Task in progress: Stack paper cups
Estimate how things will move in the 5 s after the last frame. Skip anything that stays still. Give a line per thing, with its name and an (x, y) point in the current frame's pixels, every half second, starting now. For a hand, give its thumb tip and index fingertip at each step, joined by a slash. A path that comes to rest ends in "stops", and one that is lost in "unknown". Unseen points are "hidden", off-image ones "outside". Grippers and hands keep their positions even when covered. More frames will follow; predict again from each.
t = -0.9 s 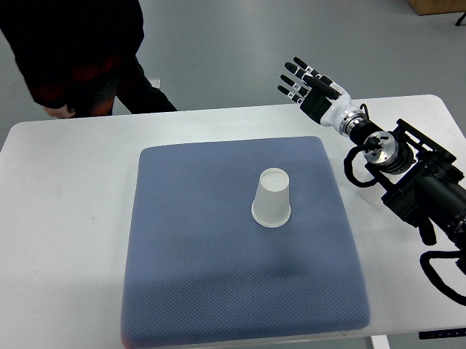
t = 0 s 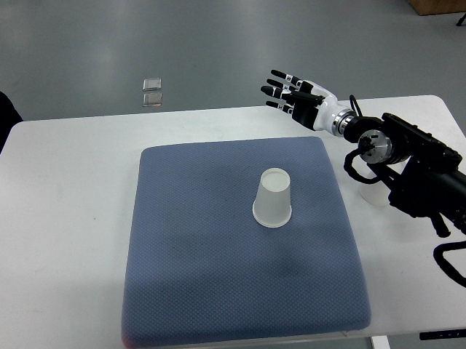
white paper cup: (382, 180) (382, 180) (382, 180) (382, 180) (382, 180) (382, 180) (382, 180) (381, 180) (380, 179) (378, 174) (381, 132)
five-fingered robot hand: (283, 96)/(272, 72) (310, 119)/(292, 93) (338, 137)/(312, 108) (371, 135)/(340, 104) (401, 141)/(374, 111) (401, 158)/(376, 128) (402, 175)/(378, 144) (401, 185)/(379, 155) (398, 183)/(378, 157) (394, 176)/(376, 153) (399, 133)/(379, 111)

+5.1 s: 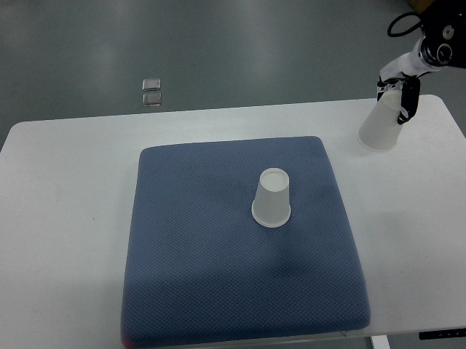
white paper cup: (382, 121) (366, 67) (295, 99) (260, 131) (256, 152) (265, 159) (273, 161) (273, 162) (274, 165) (275, 169) (274, 174)
five-fingered robot hand: (400, 122)/(379, 100) (390, 66)/(360, 44) (316, 96)/(282, 74) (278, 128)/(243, 107) (273, 149)/(239, 130) (280, 156)/(248, 137) (288, 158)/(257, 140) (288, 159)/(258, 140) (290, 163)/(260, 144) (292, 167)/(261, 147) (287, 165)/(259, 144)

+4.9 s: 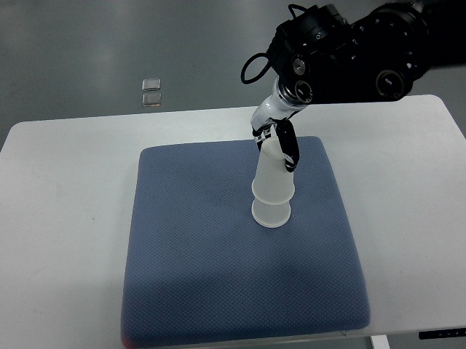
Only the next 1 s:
white paper cup: (274, 172) (273, 182) (272, 192)
five-fingered robot hand: (290, 171)/(260, 150) (278, 143)/(256, 120) (266, 115)/(252, 89)

